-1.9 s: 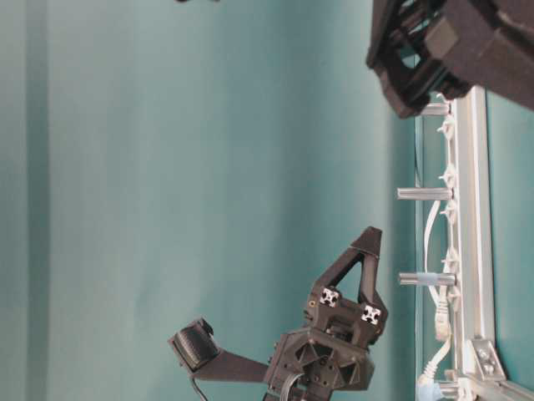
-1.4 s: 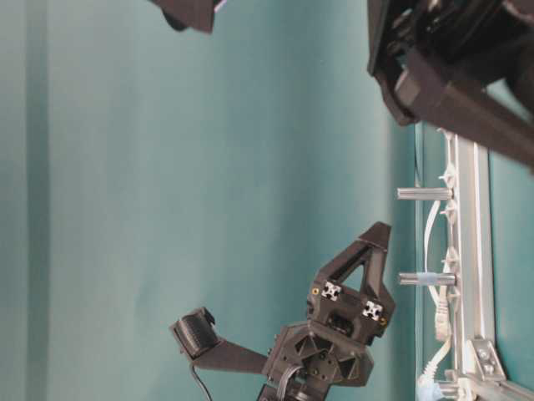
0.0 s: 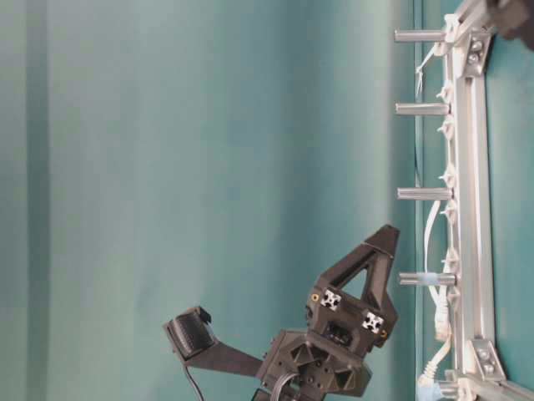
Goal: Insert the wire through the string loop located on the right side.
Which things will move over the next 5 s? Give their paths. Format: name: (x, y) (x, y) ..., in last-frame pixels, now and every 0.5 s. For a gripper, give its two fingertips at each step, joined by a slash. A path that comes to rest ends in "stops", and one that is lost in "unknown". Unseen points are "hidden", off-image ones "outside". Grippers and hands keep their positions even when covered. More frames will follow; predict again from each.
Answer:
left gripper: (394, 228)/(391, 226) (395, 227)/(392, 226) (396, 226)/(393, 225) (402, 228)/(399, 226) (404, 229)/(402, 227) (406, 228)/(403, 226) (406, 227)/(404, 226) (406, 227)/(404, 226) (406, 227)/(404, 226) (405, 226)/(403, 224) (401, 221)/(398, 220)

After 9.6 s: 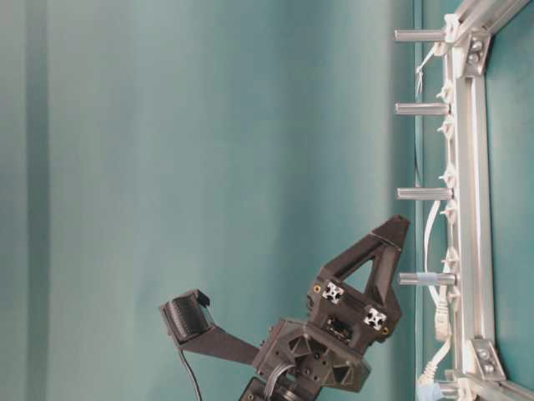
left gripper: (405, 218)/(402, 216) (410, 216)/(406, 214) (471, 223)/(447, 219) (499, 213)/(467, 209) (521, 135)/(504, 134) outside outside outside outside outside outside

